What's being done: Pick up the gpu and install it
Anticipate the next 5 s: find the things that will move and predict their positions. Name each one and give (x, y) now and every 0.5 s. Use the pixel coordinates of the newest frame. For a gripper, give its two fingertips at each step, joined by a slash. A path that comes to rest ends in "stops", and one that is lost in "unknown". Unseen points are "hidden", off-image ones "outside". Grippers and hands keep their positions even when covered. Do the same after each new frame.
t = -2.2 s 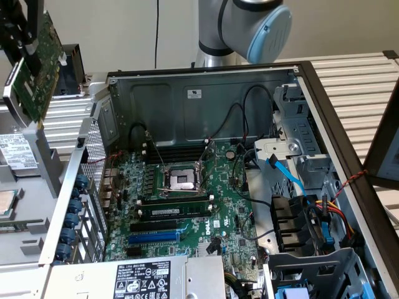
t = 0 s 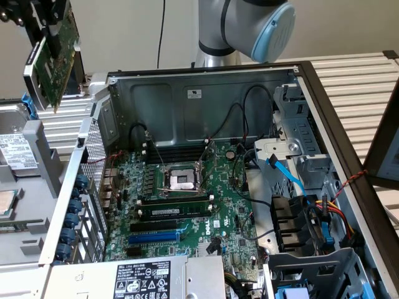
green graphics card with black fan: (54, 57) (68, 55) (82, 53) (94, 52) (108, 51) (122, 50) (135, 49) (141, 49) (145, 49) (148, 49) (149, 49)
black two-finger gripper: (45, 58)/(56, 56) (59, 55)/(71, 53) (73, 52)/(85, 50) (84, 50)/(97, 49) (99, 49)/(113, 48) (114, 47)/(128, 46) (128, 46)/(142, 45) (134, 46)/(148, 45) (137, 45)/(152, 44) (141, 45)/(156, 44) (142, 45)/(157, 43)

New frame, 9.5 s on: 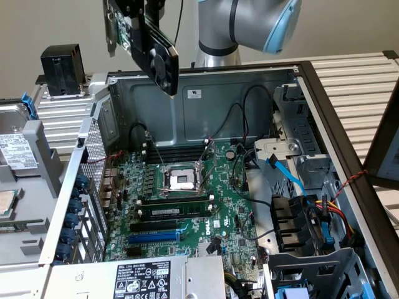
black two-finger gripper: (142, 51)/(154, 45) (143, 52)/(153, 45) (143, 53)/(153, 46) (143, 54)/(152, 46) (144, 55)/(152, 47) (146, 55)/(152, 48) (147, 56)/(152, 48) (148, 57)/(153, 49) (150, 57)/(153, 49) (154, 57)/(156, 49) (158, 56)/(158, 48)

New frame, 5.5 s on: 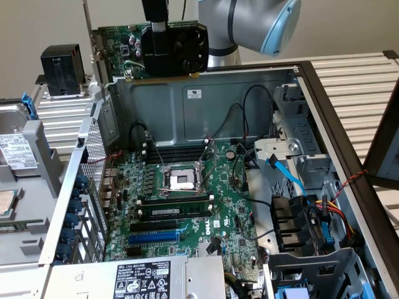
green graphics card with black fan: (152, 52) (151, 52) (151, 53) (151, 54) (151, 62) (152, 69) (152, 77) (152, 85) (152, 93) (152, 100) (152, 107)
black two-finger gripper: (161, 55)/(161, 47) (161, 55)/(160, 47) (160, 56)/(160, 48) (161, 58)/(160, 50) (161, 65)/(161, 57) (162, 73)/(161, 65) (162, 80)/(161, 72) (161, 88)/(161, 80) (161, 97)/(161, 89) (161, 104)/(160, 97) (161, 112)/(160, 105)

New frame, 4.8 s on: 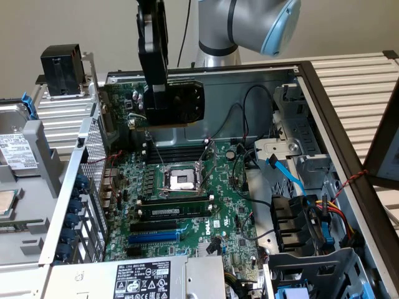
green graphics card with black fan: (152, 105) (152, 112) (153, 120) (153, 132) (153, 142) (153, 153) (152, 161) (151, 168) (150, 175) (149, 182) (148, 186)
black two-finger gripper: (161, 109)/(160, 102) (161, 116)/(160, 109) (161, 125)/(160, 118) (161, 136)/(160, 129) (161, 147)/(160, 140) (160, 158)/(160, 151) (159, 167)/(159, 159) (158, 174)/(157, 167) (156, 181)/(156, 174) (155, 188)/(155, 181) (154, 193)/(154, 186)

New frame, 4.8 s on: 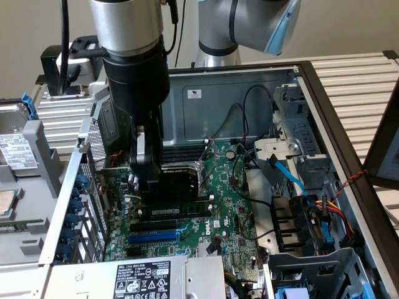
green graphics card with black fan: (148, 186) (148, 187) (148, 189) (147, 191) (147, 192) (146, 192) (146, 193) (145, 195) (145, 199) (145, 203) (145, 205)
black two-finger gripper: (154, 192)/(154, 185) (154, 194)/(154, 187) (154, 196)/(154, 188) (154, 197)/(154, 190) (154, 198)/(154, 191) (153, 199)/(153, 191) (153, 200)/(153, 192) (153, 201)/(153, 194) (153, 206)/(153, 198) (152, 209)/(152, 202) (152, 211)/(152, 204)

